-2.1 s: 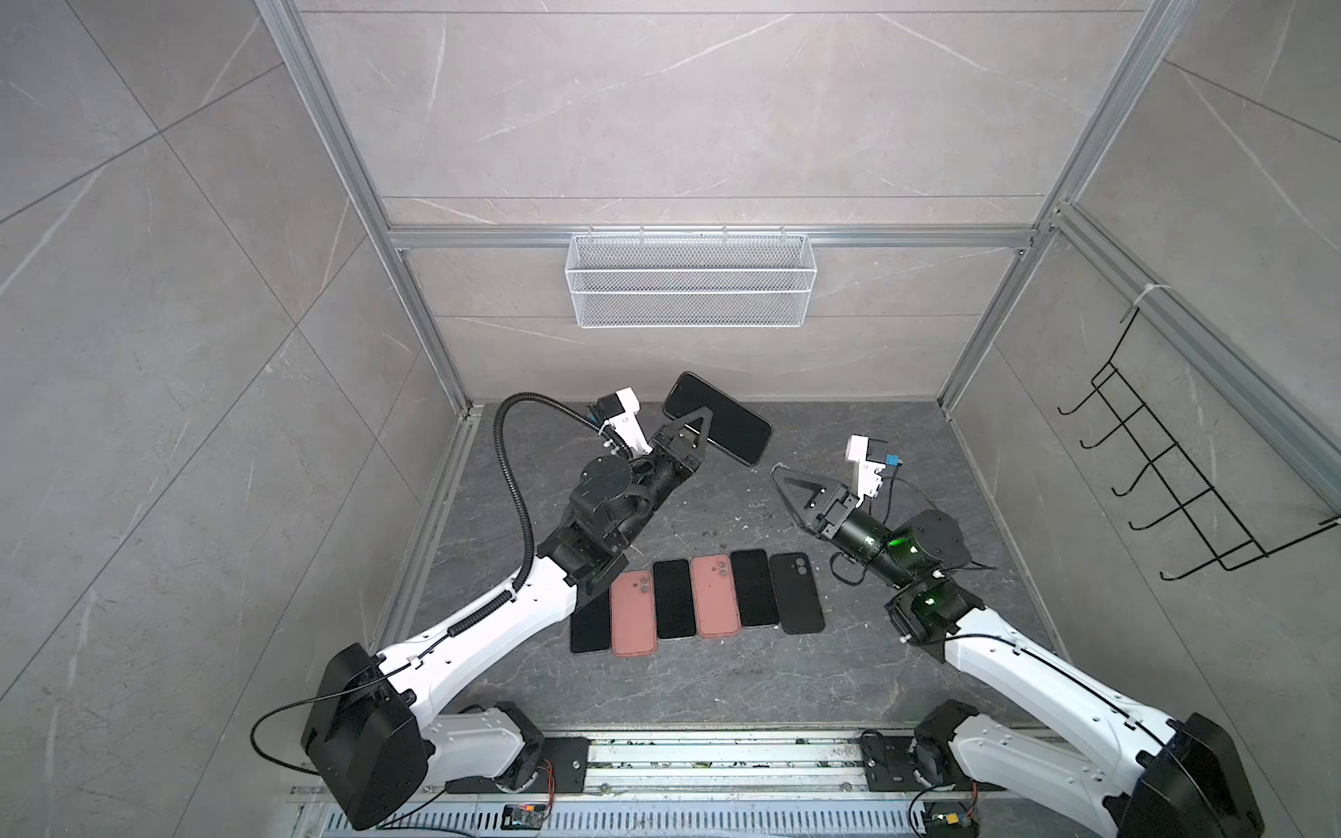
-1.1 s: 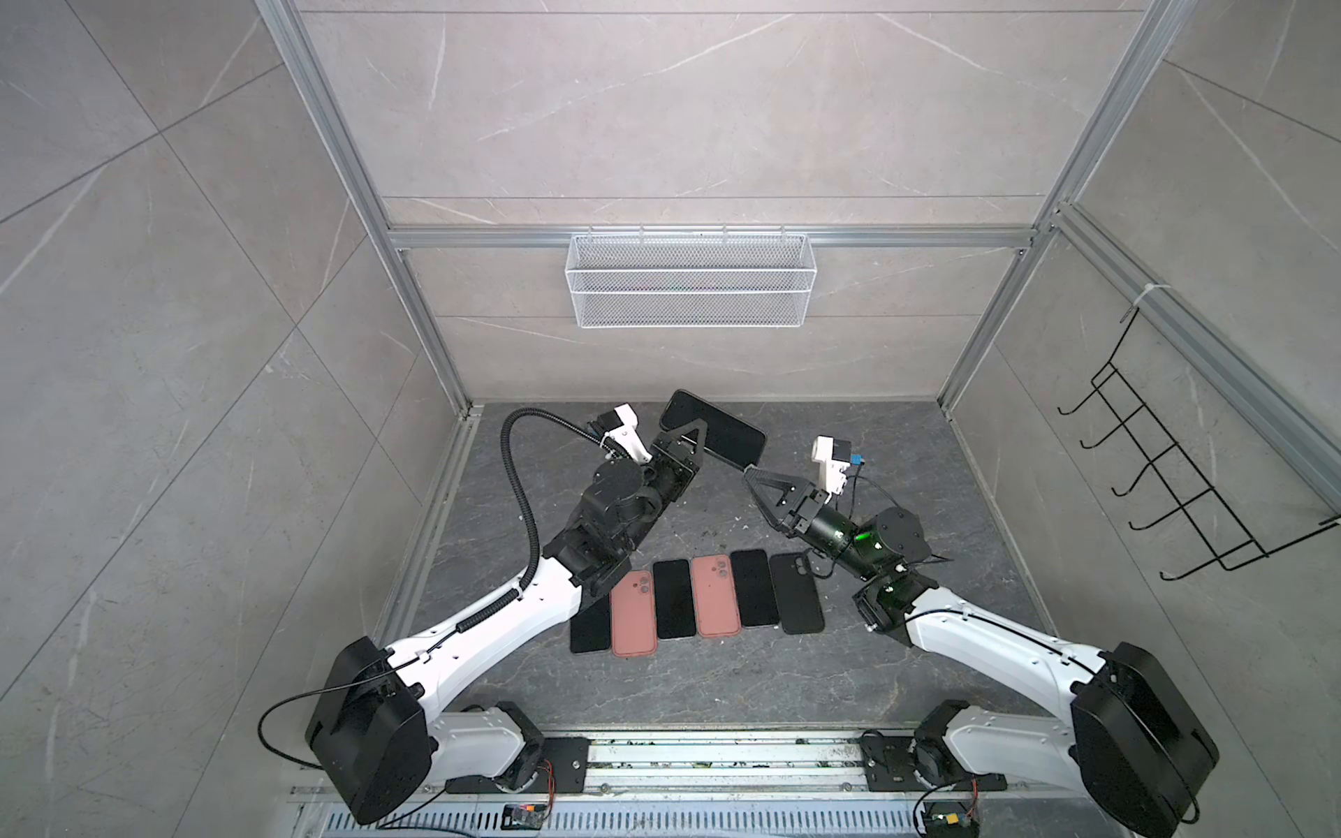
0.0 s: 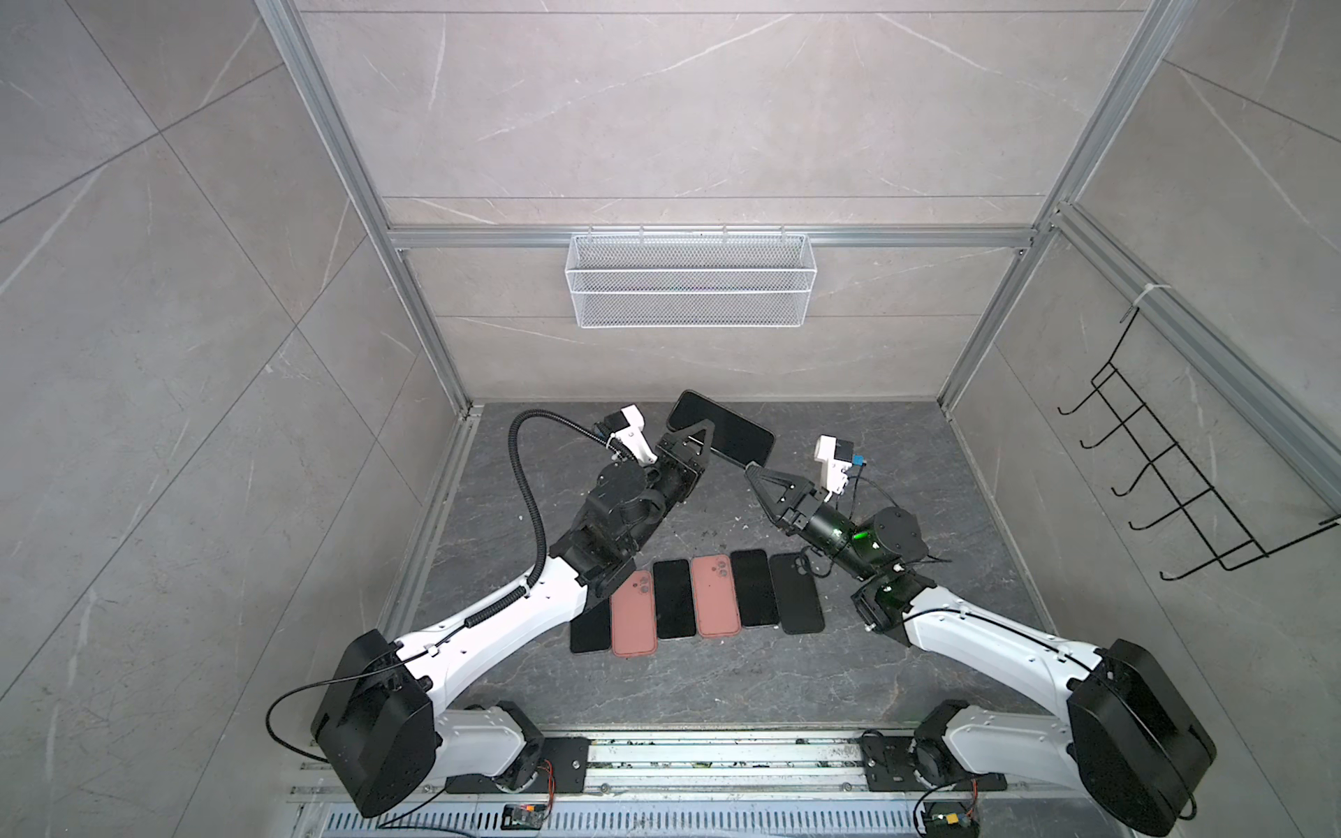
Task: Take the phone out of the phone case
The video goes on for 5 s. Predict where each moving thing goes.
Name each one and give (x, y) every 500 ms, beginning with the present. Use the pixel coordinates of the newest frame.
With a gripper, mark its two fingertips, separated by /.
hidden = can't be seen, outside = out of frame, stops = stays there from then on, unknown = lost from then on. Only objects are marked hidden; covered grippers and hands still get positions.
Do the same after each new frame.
robot's left gripper: (711, 427)/(712, 424) (712, 426)/(713, 423) (727, 428)/(728, 424) (712, 425)/(713, 422) (712, 429)/(713, 426) (714, 429)/(715, 426) (718, 426)/(719, 423) (744, 420)/(745, 416) (725, 432)/(726, 429) stops
robot's right gripper: (749, 469)/(748, 471) (748, 469)/(747, 471) (756, 491)/(757, 490) (779, 494)/(795, 491) (756, 474)/(755, 480) (752, 471)/(750, 474) (752, 471)/(751, 472) (769, 492)/(773, 491) (754, 478)/(760, 480) (750, 470)/(749, 473) (750, 468)/(749, 470)

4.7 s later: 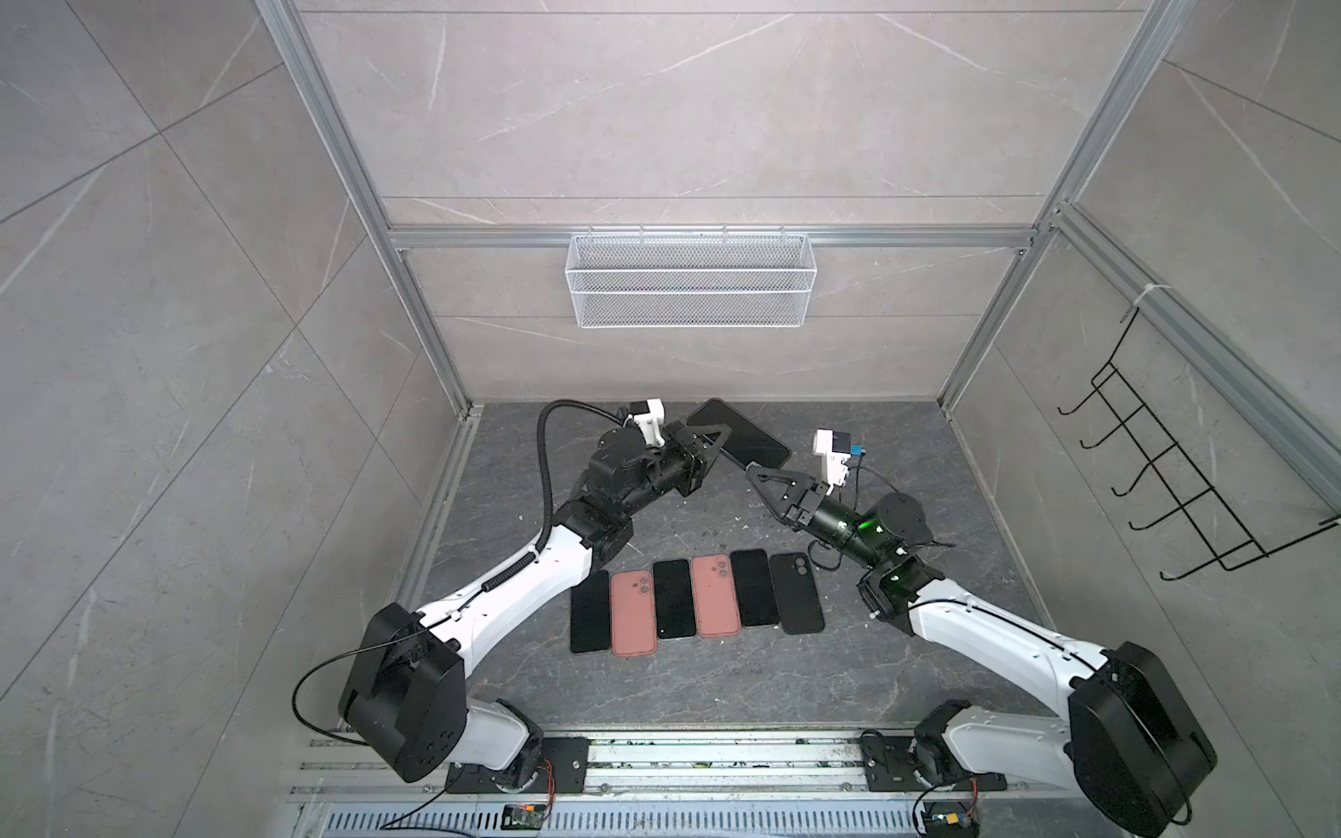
black smartphone: (738, 436) (747, 434) (758, 424) (759, 421) (755, 419) (758, 414) (737, 418) (743, 434) (746, 427) (746, 419) (746, 404)
black phone case: (738, 436) (747, 434) (758, 424) (759, 421) (755, 419) (758, 414) (737, 418) (743, 434) (746, 427) (746, 419) (746, 404)
robot's left gripper: (729, 433)/(730, 430) (733, 431)/(734, 428) (748, 422)/(749, 418) (752, 419)/(752, 415) (747, 417)/(747, 413) (752, 411)/(752, 407) (729, 413)/(730, 411) (736, 424)/(737, 423) (738, 424)/(739, 422) (739, 423)/(740, 421) (740, 401)/(740, 400)
robot's right gripper: (749, 470)/(748, 472) (755, 474)/(755, 474) (766, 463)/(770, 461) (771, 456)/(778, 453) (770, 459)/(780, 455) (796, 482)/(814, 480) (818, 460)/(832, 456) (803, 465)/(802, 464) (801, 458)/(797, 458) (791, 458)/(789, 459) (792, 426)/(790, 428)

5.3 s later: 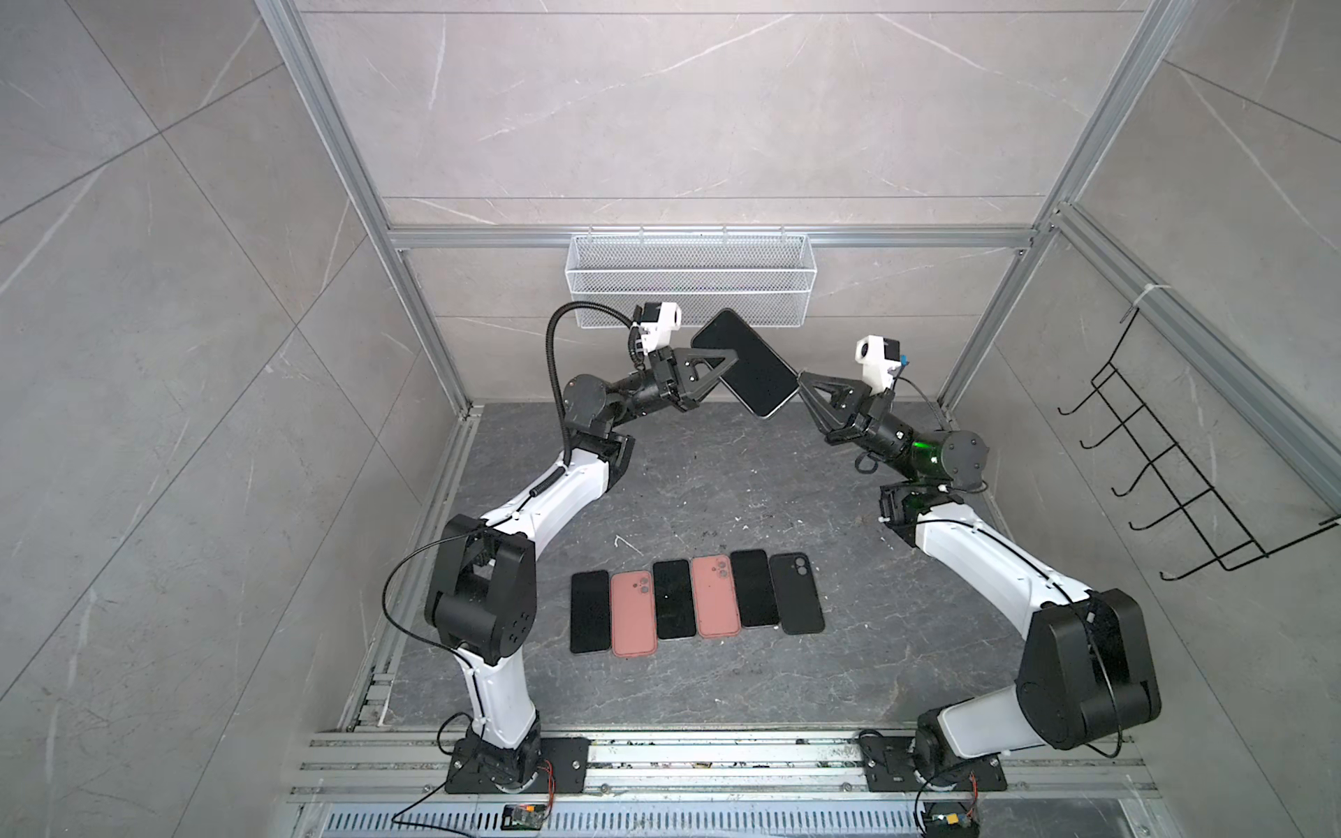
black smartphone: (746, 362) (758, 340) (765, 329) (788, 367) (792, 421) (826, 506) (834, 544) (836, 551) (833, 552) (833, 555) (839, 564)
black phone case: (746, 362) (758, 340) (765, 329) (788, 367) (792, 421) (826, 508) (834, 546) (836, 553) (835, 554) (836, 557) (843, 566)
robot's left gripper: (740, 361)/(739, 360) (754, 336)/(752, 334) (759, 326)/(757, 324) (780, 360)/(779, 358) (782, 416)/(782, 413) (802, 501)/(818, 489) (794, 519)/(821, 518) (808, 549)/(835, 570) (813, 551)/(838, 573) (825, 557)/(842, 574) (832, 558)/(836, 561)
robot's right gripper: (800, 377)/(796, 379) (819, 352)/(814, 353) (816, 350)/(813, 351) (798, 388)/(791, 395) (795, 443)/(794, 446) (826, 529)/(827, 532) (835, 557)/(836, 560) (833, 561)/(834, 564) (831, 563)/(832, 566) (833, 565)/(834, 569) (841, 571)/(842, 574)

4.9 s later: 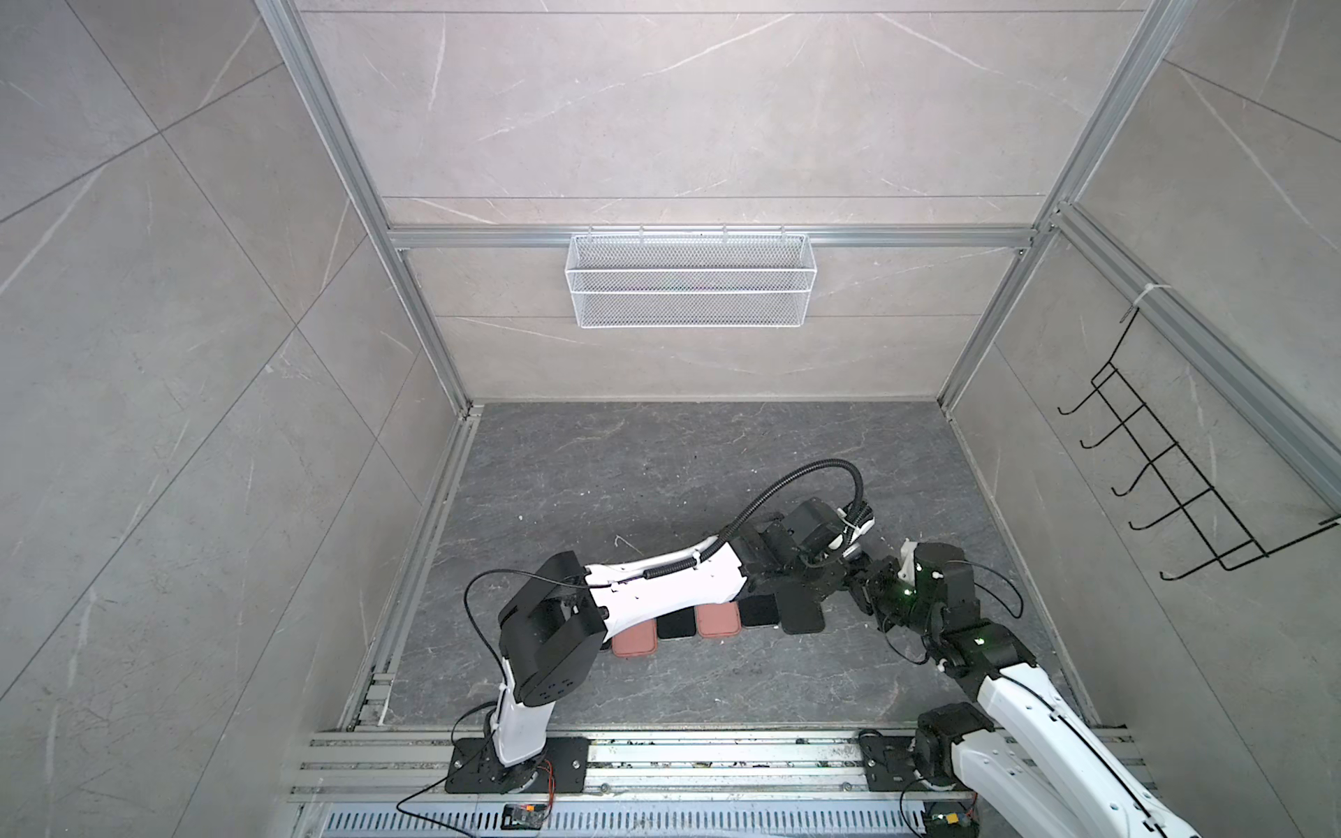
black smartphone: (838, 564) (840, 566) (848, 575) stops
black phone case: (842, 566) (844, 568) (874, 574) (903, 581) (894, 591) (895, 595) (892, 590) stops
robot's left gripper: (835, 559)/(839, 563) (825, 550)/(828, 554) (826, 538)/(829, 542) (864, 583)/(866, 587) (863, 613)/(864, 618) (848, 624)/(851, 631) (830, 597)/(849, 636) (754, 545)/(802, 588) (519, 530)/(578, 525) (496, 546)/(547, 537) (502, 531)/(552, 524)
robot's right gripper: (839, 569)/(840, 572) (840, 572)/(842, 576) (882, 558)/(884, 562) (905, 577)/(906, 581) (887, 607)/(888, 611) (896, 612)/(897, 616) (889, 601)/(893, 610) (893, 577)/(915, 624) (873, 526)/(920, 544) (843, 494)/(896, 493) (864, 512)/(916, 518)

